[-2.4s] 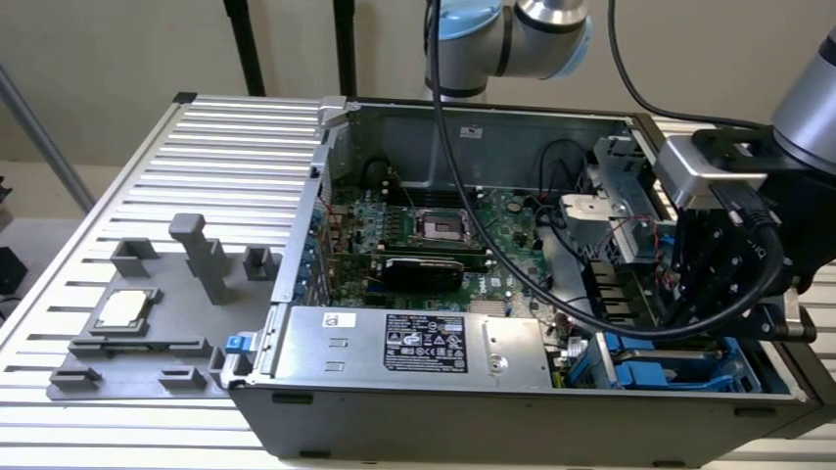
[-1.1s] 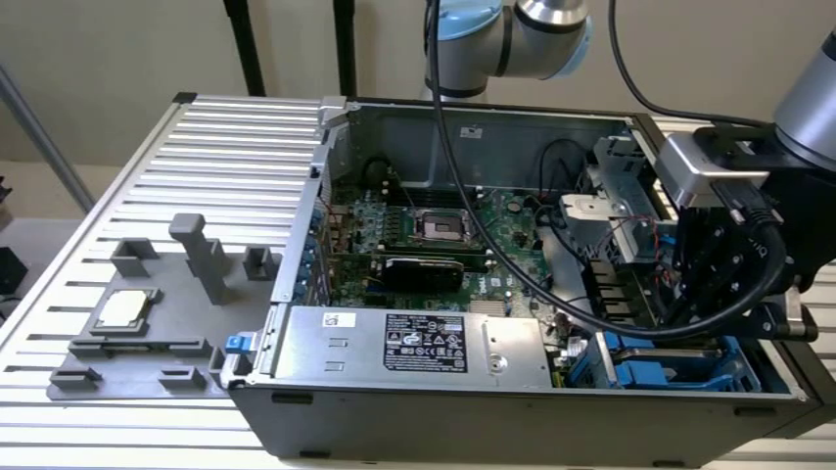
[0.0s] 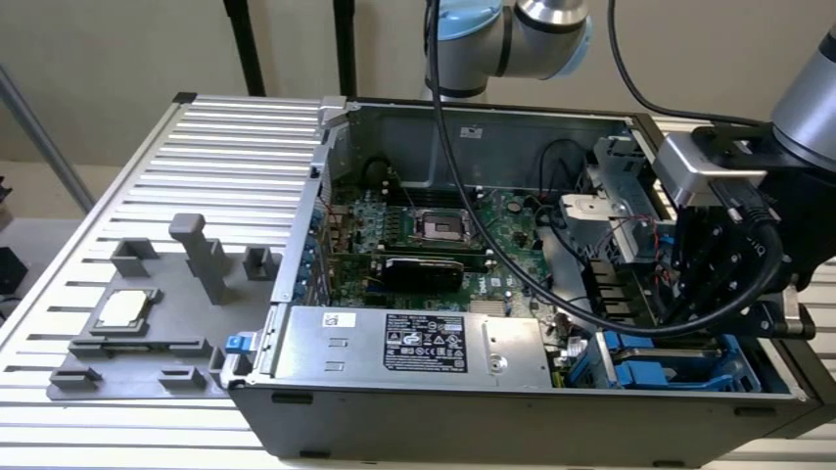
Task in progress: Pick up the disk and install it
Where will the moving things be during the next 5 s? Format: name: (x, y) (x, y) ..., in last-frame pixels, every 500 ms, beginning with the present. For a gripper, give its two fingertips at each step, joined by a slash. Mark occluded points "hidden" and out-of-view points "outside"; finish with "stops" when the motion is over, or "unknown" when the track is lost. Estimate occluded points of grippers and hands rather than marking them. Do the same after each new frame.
gripper: (676, 321)/(680, 328) (675, 322)/(679, 329) (674, 323)/(678, 330) (674, 322)/(678, 329) (673, 321)/(676, 327) (673, 321)/(677, 328) (671, 323)/(674, 330) (670, 324)/(674, 331) (674, 314)/(681, 328) (670, 309)/(677, 323) (655, 309)/(661, 321)

